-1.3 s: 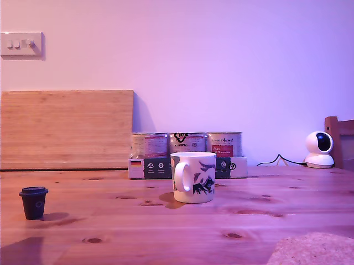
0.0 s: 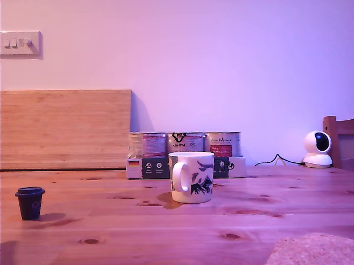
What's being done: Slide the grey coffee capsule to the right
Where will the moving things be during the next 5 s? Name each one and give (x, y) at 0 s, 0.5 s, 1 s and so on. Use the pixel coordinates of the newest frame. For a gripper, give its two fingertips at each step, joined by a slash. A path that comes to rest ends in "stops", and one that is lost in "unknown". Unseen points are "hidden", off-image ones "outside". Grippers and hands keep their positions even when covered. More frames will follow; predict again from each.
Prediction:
grey coffee capsule: (30, 203) (30, 203) (32, 203) (32, 203) (32, 203) (32, 203) (50, 202) (69, 201) (82, 200) (86, 199) (91, 203)
black robot gripper: outside outside outside outside (4, 208)/(7, 204) (18, 210)/(20, 206) (35, 205)/(37, 201) (51, 201)/(54, 197) (60, 198)/(62, 194) (76, 196)/(78, 192) (84, 204)/(86, 199)

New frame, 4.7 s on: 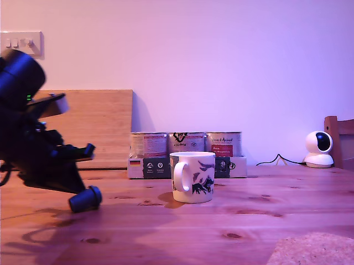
grey coffee capsule: (86, 199) (93, 205) (110, 208) (134, 210) (158, 213) (167, 213) stops
black robot gripper: (84, 194)/(86, 190) (85, 210)/(87, 205) (101, 214)/(103, 208) (122, 213)/(125, 208) (144, 211)/(146, 207) (159, 202)/(161, 198) (140, 186)/(143, 182) (101, 136)/(104, 133) (30, 100)/(34, 98) outside outside

